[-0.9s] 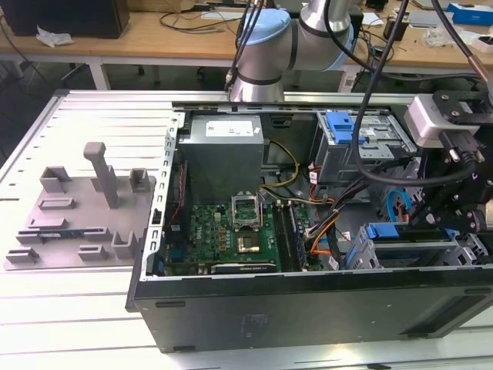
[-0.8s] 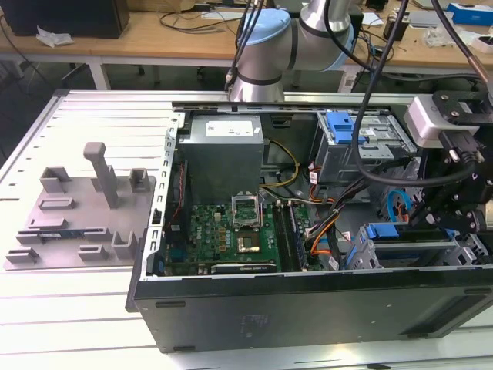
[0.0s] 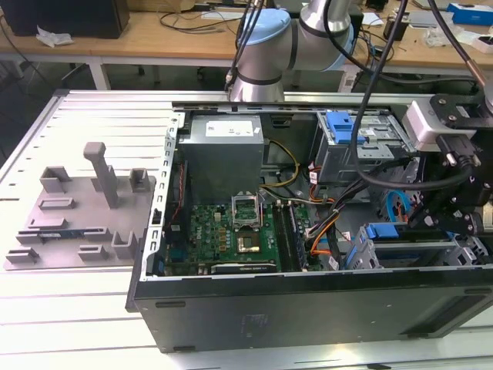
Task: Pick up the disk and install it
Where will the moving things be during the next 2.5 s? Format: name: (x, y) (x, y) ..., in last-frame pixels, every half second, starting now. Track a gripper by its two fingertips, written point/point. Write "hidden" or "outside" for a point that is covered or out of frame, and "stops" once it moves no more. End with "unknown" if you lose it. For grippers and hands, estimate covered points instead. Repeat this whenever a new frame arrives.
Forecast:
gripper: (418, 221)/(420, 225) (417, 222)/(419, 227) (419, 215)/(423, 225) (428, 202)/(433, 211) (431, 198)/(435, 207) (433, 202)/(434, 203)

